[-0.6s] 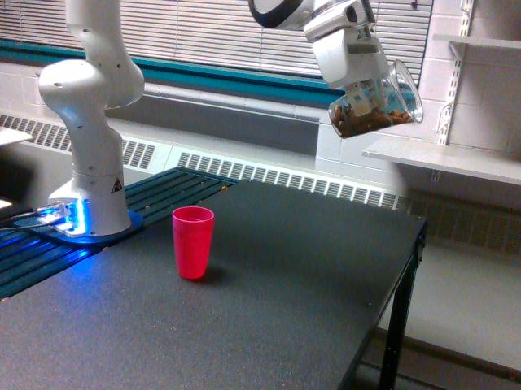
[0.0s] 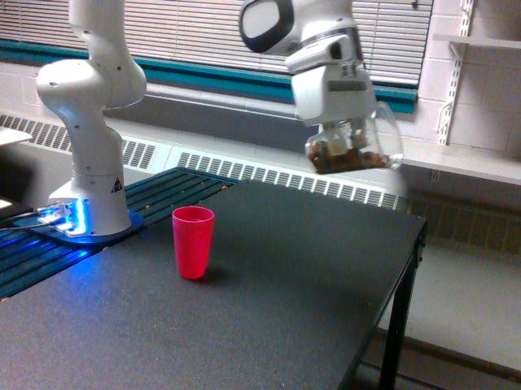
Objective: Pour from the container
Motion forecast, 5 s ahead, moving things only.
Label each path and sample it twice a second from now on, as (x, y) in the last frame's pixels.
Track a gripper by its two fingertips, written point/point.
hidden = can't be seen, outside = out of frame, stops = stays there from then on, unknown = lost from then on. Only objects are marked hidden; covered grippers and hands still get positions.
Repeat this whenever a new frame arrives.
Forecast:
clear glass container: (356, 142) (319, 117) (282, 92) (252, 77) (231, 79) (209, 80) (182, 76) (172, 78) (168, 84) (166, 81) (160, 80)
brown almonds: (344, 159) (306, 134) (268, 109) (237, 95) (217, 96) (195, 95) (168, 89) (160, 89) (158, 93) (155, 91) (151, 90)
gripper: (344, 152)/(347, 152) (318, 130)/(321, 130) (280, 99)/(283, 100) (241, 73)/(244, 74) (230, 72)/(233, 73) (204, 96)/(207, 97) (180, 87)/(183, 88) (169, 87)/(172, 87) (165, 92)/(168, 92) (163, 91)/(166, 91) (157, 82)/(160, 83)

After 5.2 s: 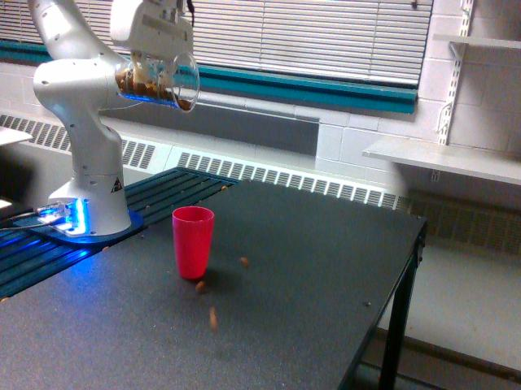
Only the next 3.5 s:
clear glass container: (158, 80) (160, 82) (162, 83) (160, 77) (157, 69) (154, 62) (155, 54) (155, 49)
brown almonds: (150, 90) (156, 93) (162, 95) (178, 149) (196, 216) (215, 283) (219, 297) (221, 297)
gripper: (156, 87)/(158, 87) (153, 91)/(156, 92) (160, 89)/(162, 89) (154, 82)/(157, 83) (150, 74)/(152, 74) (152, 69)/(154, 69) (153, 58)/(155, 59) (152, 52)/(154, 53)

